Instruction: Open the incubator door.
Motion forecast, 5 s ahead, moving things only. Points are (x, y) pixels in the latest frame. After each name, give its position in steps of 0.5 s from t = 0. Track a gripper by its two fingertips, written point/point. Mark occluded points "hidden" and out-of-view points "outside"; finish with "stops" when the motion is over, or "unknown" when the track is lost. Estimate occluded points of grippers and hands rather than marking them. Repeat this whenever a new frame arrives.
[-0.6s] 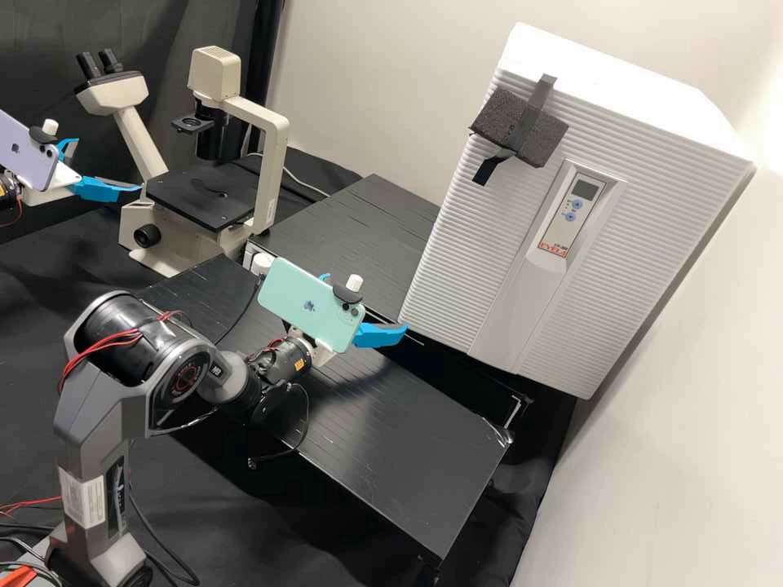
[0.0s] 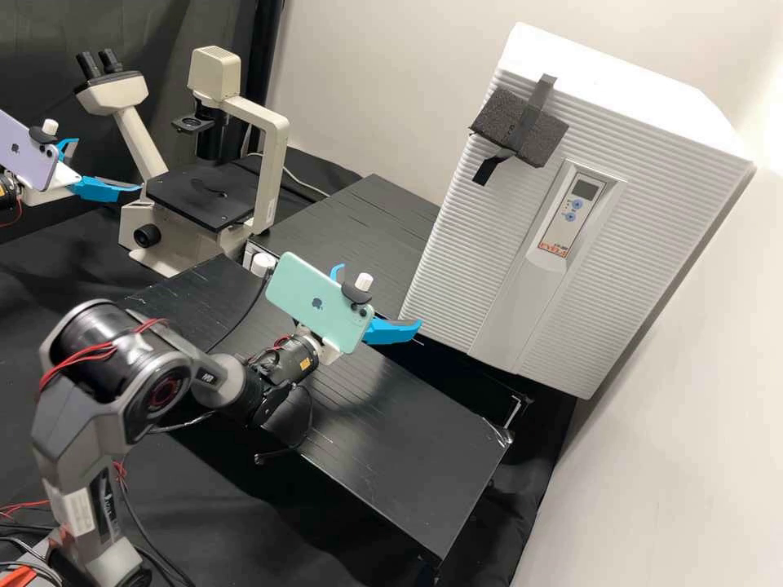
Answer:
white ribbed incubator door: (566, 232) (566, 232) (566, 232) (566, 232) (566, 232) (566, 232) (566, 232) (566, 232) (566, 233) (567, 240) (571, 254)
robot's right gripper: (423, 323)/(347, 266) (466, 278)/(393, 208) (484, 252)/(415, 184) (479, 241)/(435, 199) (482, 243)/(439, 202) (486, 247)/(443, 206) (483, 248)/(440, 207) (484, 248)/(440, 208) (488, 257)/(443, 216) (504, 289)/(427, 223) (509, 345)/(438, 255)

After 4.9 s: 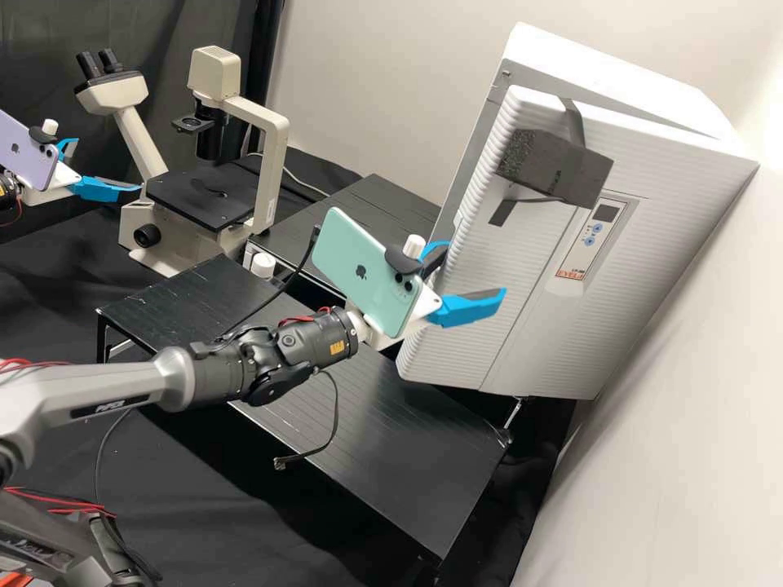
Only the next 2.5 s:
white ribbed incubator door: (570, 252) (575, 261) (580, 271) (584, 276) stops
robot's right gripper: (509, 331)/(435, 249) (513, 380)/(454, 276) (503, 407)/(452, 284) (439, 320)/(371, 196) (436, 255)/(363, 187) (485, 285)/(422, 230)

